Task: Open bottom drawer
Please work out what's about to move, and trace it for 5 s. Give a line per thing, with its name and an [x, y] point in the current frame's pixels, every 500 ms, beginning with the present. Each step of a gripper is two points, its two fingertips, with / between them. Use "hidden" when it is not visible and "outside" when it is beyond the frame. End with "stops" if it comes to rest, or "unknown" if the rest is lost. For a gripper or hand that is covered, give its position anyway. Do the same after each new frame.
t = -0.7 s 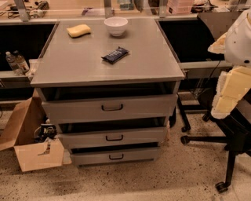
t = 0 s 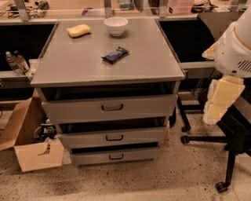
robot gripper with yellow fingers: [211, 123]/[205, 119] [175, 150]/[171, 147] [161, 164]/[157, 161] [156, 170]/[153, 167] [151, 176]/[149, 174] [152, 177]/[150, 174] [151, 177]/[149, 174] [150, 178]/[148, 175] [150, 179]/[149, 176] [151, 179]/[150, 176] [149, 177]/[148, 174]

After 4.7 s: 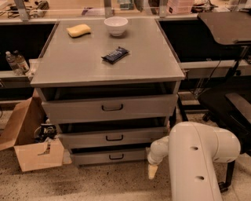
gray drawer with black handle: [115, 154] [115, 154] [115, 154] [115, 155] [116, 160] [116, 163] [116, 163] [116, 164] [116, 166] [116, 169] [117, 173]
robot gripper with yellow fingers: [151, 179]/[150, 176] [148, 176]/[147, 172] [145, 172]/[144, 169] [142, 168]/[141, 164] [140, 166]/[139, 160] [141, 173]/[140, 167] [143, 178]/[142, 174] [143, 183]/[142, 178] [141, 184]/[139, 178] [138, 185]/[136, 177] [138, 191]/[135, 181]

